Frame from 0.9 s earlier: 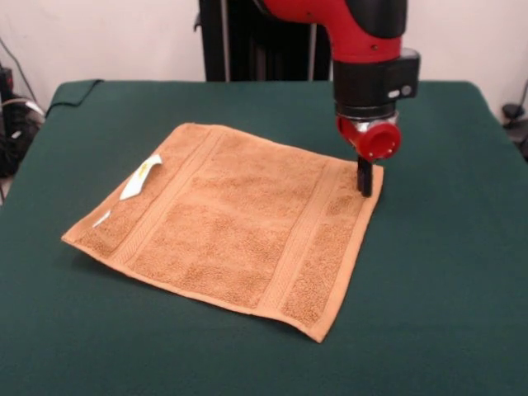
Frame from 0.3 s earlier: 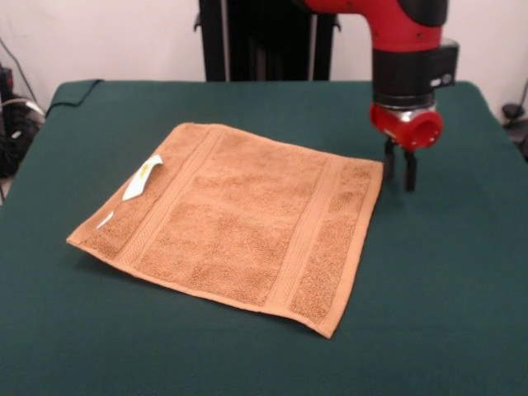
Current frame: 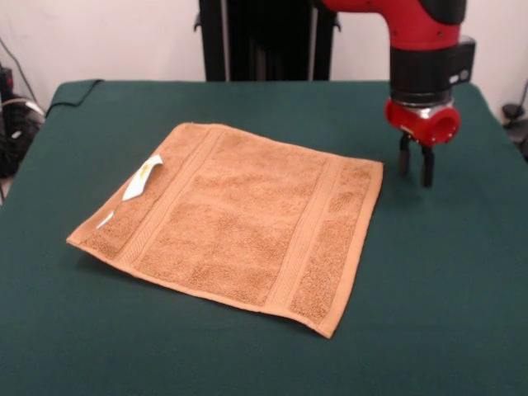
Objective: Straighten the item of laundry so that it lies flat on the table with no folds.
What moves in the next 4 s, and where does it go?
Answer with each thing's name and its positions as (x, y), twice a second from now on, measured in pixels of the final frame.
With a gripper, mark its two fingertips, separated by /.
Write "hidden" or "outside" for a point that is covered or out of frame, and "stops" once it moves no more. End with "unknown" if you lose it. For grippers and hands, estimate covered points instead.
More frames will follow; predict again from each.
gripper: (427, 185)/(411, 174) (409, 184)/(394, 172) (390, 173)/(377, 161) (406, 140)/(391, 129) (422, 124)/(406, 113) (430, 72)/(411, 61) (423, 10)/outside outside outside

